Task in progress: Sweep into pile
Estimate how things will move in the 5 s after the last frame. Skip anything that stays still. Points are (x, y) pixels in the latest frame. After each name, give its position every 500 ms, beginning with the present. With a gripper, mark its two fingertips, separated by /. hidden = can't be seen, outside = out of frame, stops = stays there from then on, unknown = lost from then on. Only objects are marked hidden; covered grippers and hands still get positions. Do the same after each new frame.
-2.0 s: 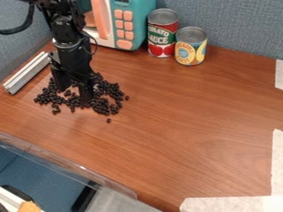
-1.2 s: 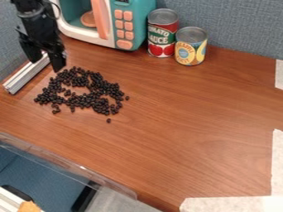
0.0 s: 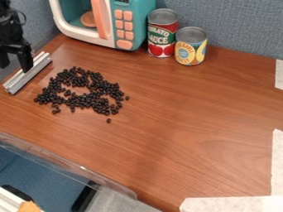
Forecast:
silver metal bar: (27, 73) (27, 73) (27, 73) (27, 73) (27, 73) (27, 73) (27, 73) (28, 74) (30, 77) (55, 83) (81, 90)
black beans: (81, 92) (81, 92) (81, 92) (81, 92) (81, 92) (81, 92) (81, 92) (81, 92) (81, 92) (86, 93) (98, 100)
black robot gripper: (3, 67)/(27, 71) (2, 66)/(25, 71) (1, 50)/(17, 54) (0, 53)/(21, 56) (10, 64)/(33, 69) (16, 69)/(38, 74) (20, 69)/(38, 75) (22, 70)/(33, 75) (24, 73)/(35, 79) (49, 79)/(59, 85) (76, 86)/(87, 93)

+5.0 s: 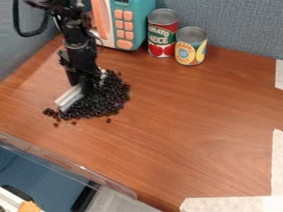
silver metal bar: (81, 90) (74, 78) (68, 67) (61, 59) (53, 63) (62, 66) (97, 74) (119, 82) (122, 75) (84, 57) (46, 74)
black beans: (98, 100) (102, 101) (105, 102) (108, 103) (108, 103) (109, 103) (110, 104) (114, 107) (115, 109) stops
black robot gripper: (76, 86)/(87, 93) (69, 74)/(80, 81) (61, 62)/(73, 69) (54, 54)/(66, 60) (47, 59)/(58, 65) (56, 62)/(66, 69) (93, 71)/(102, 78) (114, 79)/(123, 87) (118, 72)/(127, 79) (78, 53)/(87, 61) (40, 71)/(51, 77)

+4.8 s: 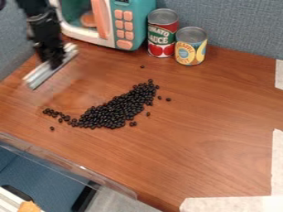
silver metal bar: (51, 66) (40, 87) (41, 102) (61, 109) (81, 115) (92, 114) (103, 112) (104, 104) (96, 92) (88, 80) (101, 74)
black beans: (115, 109) (115, 109) (116, 109) (117, 110) (119, 110) (125, 110) (131, 110) (134, 109) (136, 110) stops
black robot gripper: (45, 62)/(55, 69) (34, 84)/(44, 90) (35, 100)/(46, 105) (55, 108)/(68, 111) (76, 116)/(89, 116) (85, 116)/(99, 114) (96, 115)/(110, 112) (97, 106)/(110, 105) (89, 92)/(101, 94) (81, 78)/(92, 83) (96, 71)/(105, 78)

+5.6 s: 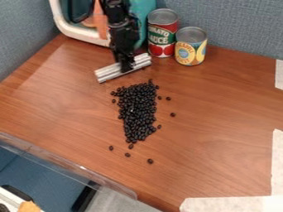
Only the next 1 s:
silver metal bar: (123, 68) (135, 84) (120, 72)
black robot gripper: (120, 65)/(126, 73) (132, 82)/(137, 91) (115, 69)/(124, 77)

